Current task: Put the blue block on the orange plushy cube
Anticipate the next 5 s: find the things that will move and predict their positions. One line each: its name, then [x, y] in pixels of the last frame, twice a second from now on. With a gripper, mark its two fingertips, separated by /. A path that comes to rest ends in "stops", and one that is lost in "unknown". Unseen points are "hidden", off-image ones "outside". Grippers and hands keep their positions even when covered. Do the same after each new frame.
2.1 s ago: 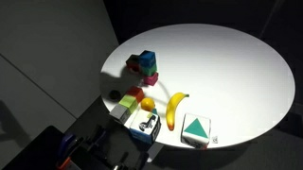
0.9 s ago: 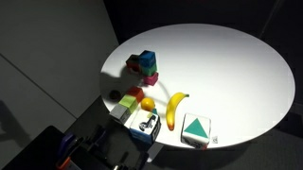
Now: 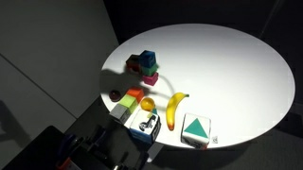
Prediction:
gripper: outside outside outside [149, 5]/[125, 6] [149, 7]/[125, 8] [149, 7]/[125, 9] [150, 18]/[128, 18] [152, 29]/[132, 29] [149, 33]/[131, 32] [148, 41]/[132, 39] [152, 51]/[135, 48]

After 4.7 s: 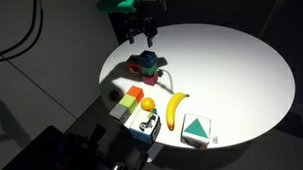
blue block: [147, 59] [147, 59] [147, 59] [147, 59] [147, 59] [147, 59] [147, 59] [145, 58] [143, 56] [141, 54] [138, 52]
gripper: [150, 47]/[133, 44] [153, 54]/[137, 50] [154, 58]/[138, 54] [154, 59]/[138, 55] [154, 60]/[137, 56] [154, 60]/[138, 56] [152, 62]/[142, 60] [150, 60]/[141, 58] [147, 56]/[138, 54] [144, 50]/[134, 49] [142, 51]/[133, 51]

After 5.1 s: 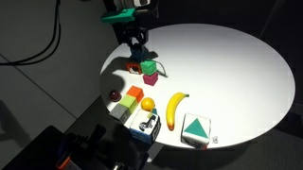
gripper: [142, 52]/[133, 52] [141, 51]/[133, 51] [139, 52]/[130, 52] [138, 54]/[129, 54] [139, 55]/[129, 55] [140, 53]/[125, 53] [138, 49]/[124, 49] [136, 47]/[121, 47] [130, 48]/[114, 48] [124, 51]/[107, 51] [118, 49]/[101, 49]

